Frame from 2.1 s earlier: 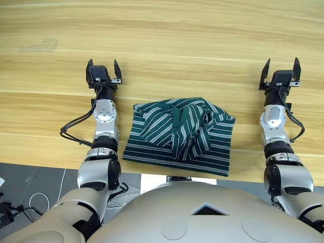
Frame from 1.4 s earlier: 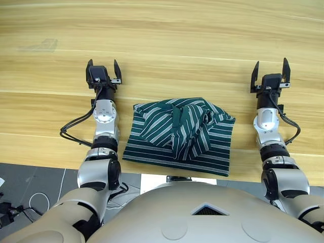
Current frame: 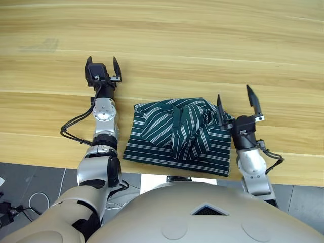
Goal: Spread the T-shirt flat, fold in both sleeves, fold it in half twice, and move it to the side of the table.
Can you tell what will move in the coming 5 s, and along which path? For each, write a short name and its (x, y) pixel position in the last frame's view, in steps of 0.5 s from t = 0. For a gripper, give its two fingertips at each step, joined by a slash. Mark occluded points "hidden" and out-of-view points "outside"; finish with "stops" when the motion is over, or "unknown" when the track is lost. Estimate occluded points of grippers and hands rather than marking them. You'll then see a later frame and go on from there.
green striped T-shirt: (180, 135) (180, 135) (180, 135) (180, 131) (181, 127) (191, 117) stops
left gripper: (90, 56)/(114, 56) (98, 52)/(122, 53) (110, 34)/(136, 42) (119, 37)/(144, 46) (128, 41)/(151, 50) (128, 54)/(153, 65) (119, 61)/(145, 70) (119, 65)/(145, 74) (120, 67)/(145, 76) (122, 67)/(148, 76) (123, 66)/(149, 75)
right gripper: (219, 94)/(247, 85) (183, 141)/(201, 126) (185, 145)/(206, 130) (180, 143)/(200, 128) (175, 141)/(195, 126) (199, 124)/(218, 105) (182, 147)/(199, 129) (184, 140)/(197, 127) (189, 133)/(194, 129) (186, 138)/(192, 135) (187, 139)/(198, 129)

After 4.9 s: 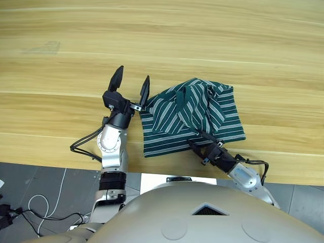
green striped T-shirt: (191, 117) (191, 117) (191, 117) (191, 117) (195, 111) (203, 101) (204, 98) (203, 97) (201, 95) (196, 93) (194, 115)
left gripper: (123, 65)/(148, 75) (124, 67)/(149, 77) (129, 69)/(154, 81) (137, 88)/(157, 107) (149, 94)/(164, 118) (159, 98)/(174, 116) (163, 105)/(176, 118) (165, 110)/(173, 119) (157, 103)/(161, 107) (137, 85)/(141, 87) (141, 115)/(143, 118)
right gripper: (187, 140)/(198, 131) (187, 134)/(197, 123) (190, 125)/(197, 119) (199, 106)/(204, 102) (226, 67)/(230, 63) (243, 34)/(247, 29) (245, 26)/(249, 21) (243, 22)/(248, 16) (245, 23)/(250, 17) (249, 32)/(253, 27) (228, 118)/(230, 114)

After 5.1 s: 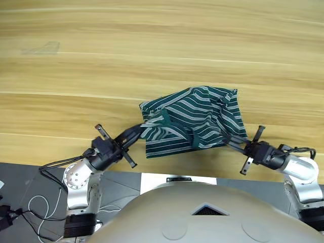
green striped T-shirt: (194, 121) (195, 47) hidden (184, 82) (184, 89) (184, 89) (187, 87) (187, 87) (185, 91) stops
left gripper: (143, 124)/(145, 127) outside outside (136, 126)/(140, 131) (129, 126)/(138, 136) (125, 116)/(138, 131) (122, 120)/(135, 137) (134, 118)/(144, 138) (121, 107)/(136, 124) (76, 88)/(97, 92) (107, 104)/(124, 113)
right gripper: (222, 139)/(224, 135) outside outside (232, 128)/(235, 122) (216, 136)/(221, 125) (189, 107)/(197, 93) (182, 95)/(192, 81) (181, 96)/(192, 83) (179, 101)/(189, 87) (179, 103)/(189, 89) (179, 103)/(189, 90)

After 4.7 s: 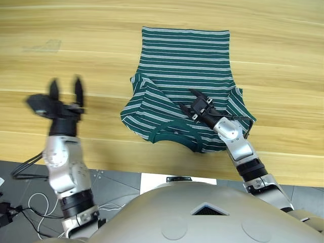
green striped T-shirt: (186, 93) (186, 93) (186, 93) (187, 94) (188, 94) (189, 93) (186, 92) (174, 94) (162, 99) (161, 101) (188, 101)
left gripper: (55, 78)/(78, 76) (141, 121)/(154, 138) (135, 106)/(150, 120) (130, 90)/(145, 103) (124, 74)/(140, 85) (141, 94)/(156, 103) (144, 108)/(156, 113) (126, 112)/(133, 109) (104, 121)/(107, 115) (74, 82)/(82, 71) (105, 77)/(119, 69)
right gripper: (179, 103)/(189, 89) (179, 104)/(189, 91) (178, 104)/(189, 90) (177, 103)/(188, 90) (177, 103)/(188, 90) (181, 100)/(193, 88) (191, 98)/(204, 87) (207, 97)/(223, 88) (209, 95)/(224, 85) (201, 101)/(215, 92) (229, 86)/(245, 79)

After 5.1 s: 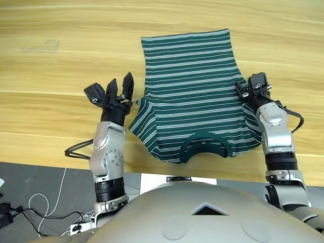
green striped T-shirt: (195, 101) (195, 101) (197, 95) (188, 96) (178, 93) stops
left gripper: (115, 78)/(130, 72) (125, 84)/(142, 82) (148, 82)/(165, 86) (131, 85)/(148, 88) (116, 78)/(135, 79) (53, 77)/(83, 86) (94, 107)/(106, 121) (115, 95)/(116, 111) (112, 93)/(111, 110) (107, 96)/(107, 107) (106, 93)/(107, 97)
right gripper: (236, 82)/(253, 75) (212, 79)/(227, 69) (203, 75)/(219, 66) (223, 50)/(243, 41) (228, 46)/(249, 39) (236, 56)/(260, 46) (250, 61)/(276, 50) (253, 69)/(278, 60) (253, 71)/(278, 62) (251, 71)/(276, 63) (248, 74)/(272, 65)

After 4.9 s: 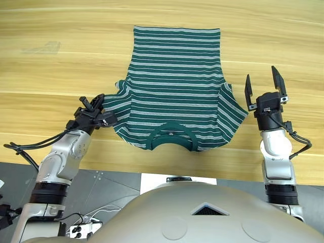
green striped T-shirt: (176, 92) (177, 91) (177, 93) (175, 96) (173, 97) (173, 97) (173, 97) (173, 97) (172, 96) stops
left gripper: (104, 94)/(105, 98) (114, 90)/(115, 93) (135, 95)/(137, 100) (142, 102)/(147, 112) (118, 74)/(131, 87) (110, 64)/(127, 76) (112, 64)/(129, 77) (116, 66)/(133, 78) (120, 68)/(136, 80) (124, 70)/(138, 81) (113, 73)/(128, 85)
right gripper: (248, 74)/(272, 65) (246, 73)/(270, 64) (244, 69)/(268, 60) (244, 71)/(268, 59) (249, 119)/(265, 108) (239, 121)/(250, 107) (237, 115)/(243, 105) (237, 112)/(240, 107) (224, 114)/(226, 110) (208, 118)/(209, 112) (211, 109)/(217, 99)

